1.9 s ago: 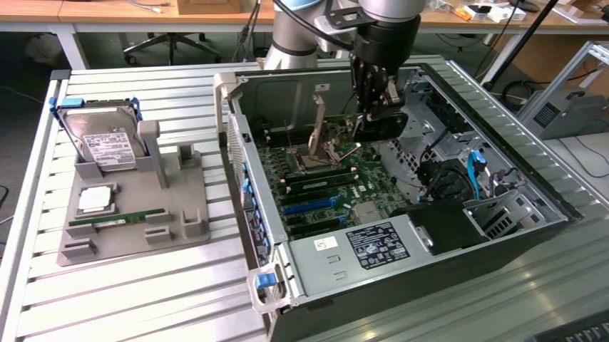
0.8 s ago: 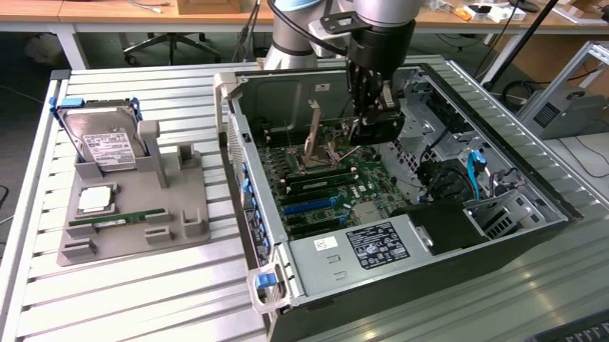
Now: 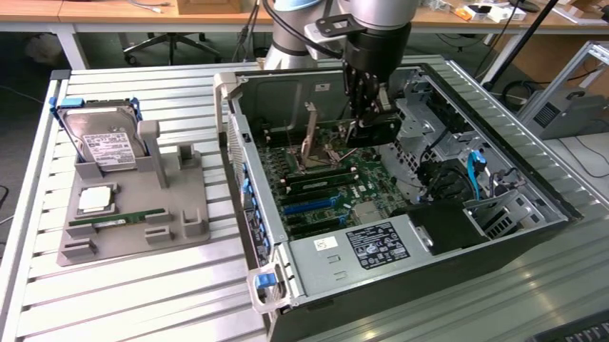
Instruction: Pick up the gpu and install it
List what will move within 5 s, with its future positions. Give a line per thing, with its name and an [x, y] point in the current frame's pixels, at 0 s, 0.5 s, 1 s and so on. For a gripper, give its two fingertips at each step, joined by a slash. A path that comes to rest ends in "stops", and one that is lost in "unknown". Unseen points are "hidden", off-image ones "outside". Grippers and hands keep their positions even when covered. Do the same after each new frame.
graphics card with metal bracket: [354, 136] [353, 137] [351, 138] [350, 138] [349, 139] [348, 140] [346, 141] [345, 142] stops
gripper: [355, 124]/[359, 131] [354, 125]/[358, 132] [353, 126]/[357, 133] [352, 127]/[356, 134] [350, 128]/[354, 135] [349, 129]/[353, 136] [348, 130]/[352, 137] stops

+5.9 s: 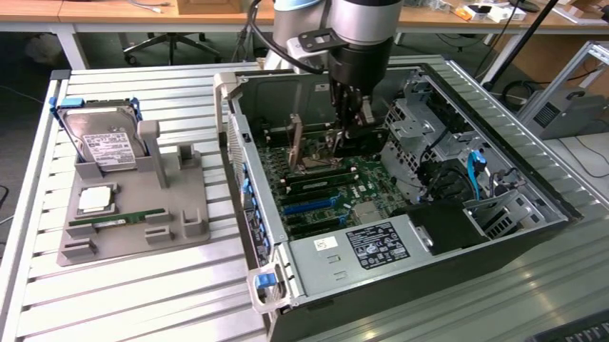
gripper: [343, 134]/[346, 142] [341, 135]/[345, 143] [341, 136]/[344, 143] [340, 137]/[343, 144] [339, 137]/[343, 145] [338, 138]/[342, 145] [337, 139]/[340, 146] [336, 140]/[339, 147] stops

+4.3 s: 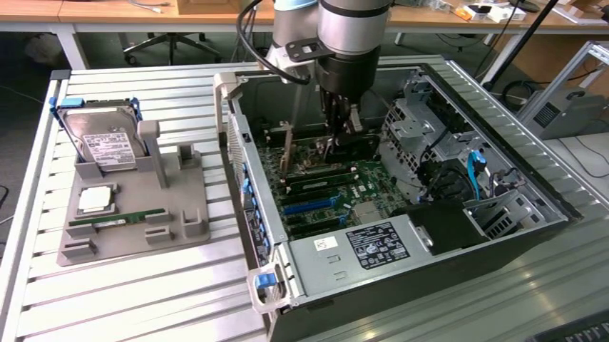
graphics card with metal bracket: [332, 151] [331, 152] [330, 152] [329, 153] [329, 154] [328, 155] [327, 156] [326, 157] stops
gripper: [333, 141]/[337, 148] [332, 142]/[336, 149] [332, 142]/[335, 150] [331, 143]/[335, 150] [330, 144]/[334, 151] [329, 145]/[333, 152] [328, 146]/[331, 154] [327, 147]/[330, 155] stops

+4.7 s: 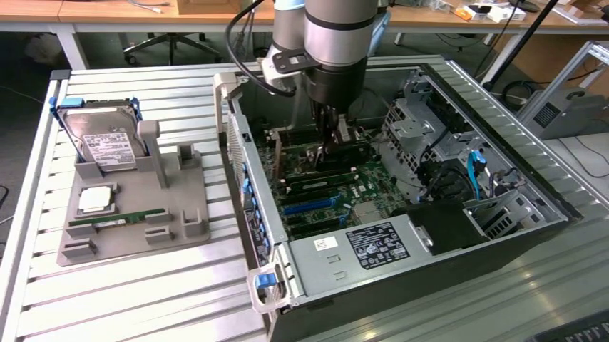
graphics card with metal bracket: [323, 159] [321, 159] [319, 160] [318, 161] [316, 161] [314, 162] [313, 163] [311, 164] [310, 164] stops
gripper: [324, 149]/[327, 156] [323, 149]/[326, 157] [321, 150]/[324, 158] [319, 151]/[322, 158] [317, 151]/[320, 159] [316, 152]/[319, 160] [314, 152]/[318, 160] [313, 153]/[316, 161] stops

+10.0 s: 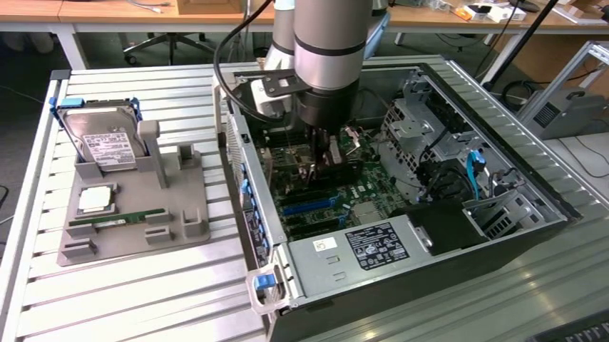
graphics card with metal bracket: [315, 177] [316, 180] [317, 184] [318, 188] [317, 189] [317, 190] [315, 191] [314, 192] stops
gripper: [317, 166]/[320, 174] [317, 170]/[321, 179] [319, 176]/[323, 184] [320, 179]/[323, 187] [319, 180]/[322, 189] [319, 181]/[322, 190] [318, 182]/[321, 191] stops

